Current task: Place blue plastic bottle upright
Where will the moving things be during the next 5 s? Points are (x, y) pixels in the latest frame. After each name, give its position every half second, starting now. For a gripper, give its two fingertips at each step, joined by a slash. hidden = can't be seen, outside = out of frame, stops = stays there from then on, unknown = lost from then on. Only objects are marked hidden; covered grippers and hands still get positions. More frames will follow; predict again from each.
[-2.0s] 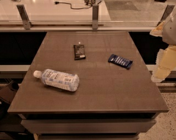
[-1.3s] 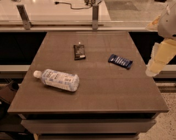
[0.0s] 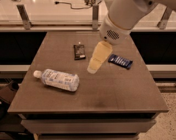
robot gripper: (92, 72)/(95, 60) (90, 71)/(94, 59) (87, 71)/(91, 59) (77, 74)/(82, 62) (68, 79)/(73, 65) (61, 83)/(67, 68) (57, 85)/(63, 70) (53, 88)/(60, 73) (48, 91)/(56, 75) (46, 92)/(56, 76) (48, 92)/(57, 76)

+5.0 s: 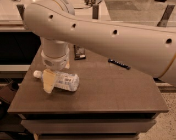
clear plastic water bottle with blue label: (58, 80) (58, 80) (58, 80) (58, 80) (60, 73) (62, 63) (62, 54) (59, 51) (55, 49) (52, 51) (50, 52)
robot gripper: (48, 92)/(57, 76) (51, 88)/(56, 77) (52, 87)/(56, 78) (51, 87)/(56, 78) (54, 80)/(58, 71) (57, 70)/(61, 62) (59, 62)/(63, 55) (57, 59)/(60, 52) (53, 58)/(56, 50) (49, 60)/(53, 51) (48, 62)/(51, 53)

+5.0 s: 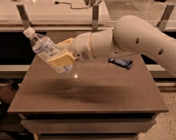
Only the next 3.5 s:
clear plastic water bottle with blue label: (50, 52) (51, 56) (51, 59) (51, 62) (50, 63) (49, 64) (49, 66) (50, 67)
robot gripper: (48, 62)/(51, 53) (49, 66)/(52, 56) (50, 69)/(53, 60) (49, 72)/(53, 62) (48, 73)/(51, 63) (47, 74)/(51, 64) (46, 77)/(51, 66) (48, 77)/(53, 67)

